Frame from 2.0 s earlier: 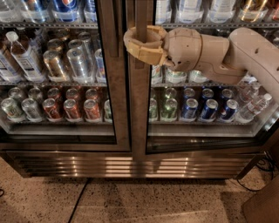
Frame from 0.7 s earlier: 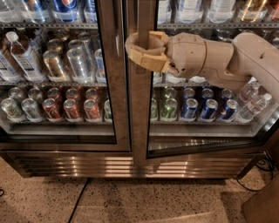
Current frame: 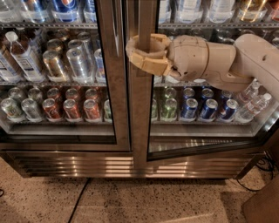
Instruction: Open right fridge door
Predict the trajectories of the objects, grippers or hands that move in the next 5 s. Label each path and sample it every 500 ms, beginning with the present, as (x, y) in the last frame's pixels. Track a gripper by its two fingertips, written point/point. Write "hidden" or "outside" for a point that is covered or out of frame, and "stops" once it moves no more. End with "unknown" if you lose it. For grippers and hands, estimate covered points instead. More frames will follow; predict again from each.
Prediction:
steel-framed glass fridge door: (204, 81) (205, 82) (205, 82) (205, 83) (206, 84) (206, 84) stops
robot gripper: (129, 42)/(126, 48) (130, 43)/(128, 50) (131, 45)/(129, 52) (132, 47)/(129, 54) (133, 49)/(130, 57) (133, 51)/(131, 59) (134, 52)/(132, 60) (135, 53)/(133, 61) (136, 54)/(133, 62) stops

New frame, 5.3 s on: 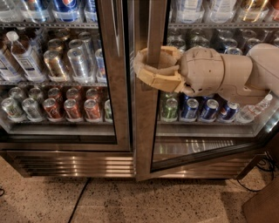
robot gripper: (136, 55)/(134, 63) (136, 49)/(139, 85) (135, 43)/(145, 106) (140, 37)/(150, 119) (154, 35)/(155, 115) (168, 32)/(160, 111) (167, 33)/(159, 111) (167, 37)/(159, 115) (164, 47)/(155, 127) (164, 43)/(152, 124) (163, 41)/(150, 122)

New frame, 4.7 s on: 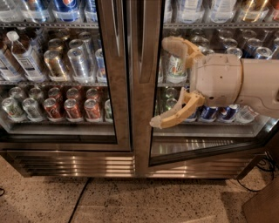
robot gripper: (163, 42)/(151, 123) (163, 40)/(150, 121) (163, 40)/(147, 111) (162, 40)/(143, 98) (162, 40)/(144, 80) (162, 41)/(148, 72) (156, 51)/(152, 70) (158, 58)/(155, 69) (160, 62)/(157, 71) (161, 64)/(157, 73) (162, 66)/(159, 75)

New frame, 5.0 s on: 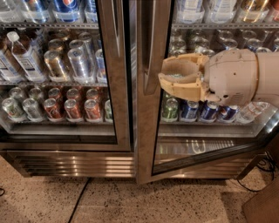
robot gripper: (162, 66)/(159, 75) (163, 67)/(160, 76) (164, 68)/(162, 77) (165, 68)/(163, 76) (170, 57)/(164, 101) (175, 47)/(164, 126) (174, 47)/(161, 126) (169, 24)/(147, 113) (167, 16)/(142, 109) (162, 28)/(138, 120) (163, 47)/(136, 142)

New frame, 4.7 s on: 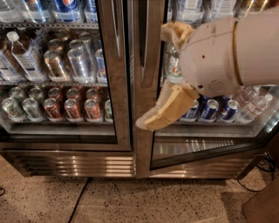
steel-framed glass fridge door: (207, 85) (208, 88) (210, 91) (210, 90) (209, 90) (209, 90) (209, 90) (209, 90) (210, 90) (211, 93) (212, 95)
robot gripper: (160, 32)/(137, 124) (164, 54)/(136, 152) (168, 76)/(134, 179) (168, 76)/(133, 177) (167, 75)/(132, 174) (167, 74)/(133, 172) (167, 71)/(133, 166) (167, 69)/(133, 160) (168, 70)/(136, 159) (196, 78)/(156, 160) (199, 85)/(164, 150)

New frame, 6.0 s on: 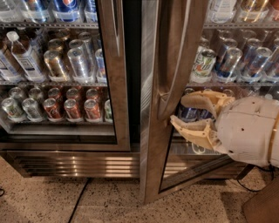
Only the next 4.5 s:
robot gripper: (181, 100)/(171, 118) (182, 101)/(178, 111) (183, 102)/(181, 109) (182, 104)/(180, 110) (178, 106)/(176, 113) (175, 110)/(173, 116) (160, 115)/(158, 121) (155, 121)/(152, 128) (149, 122)/(146, 129) (155, 124)/(152, 131)

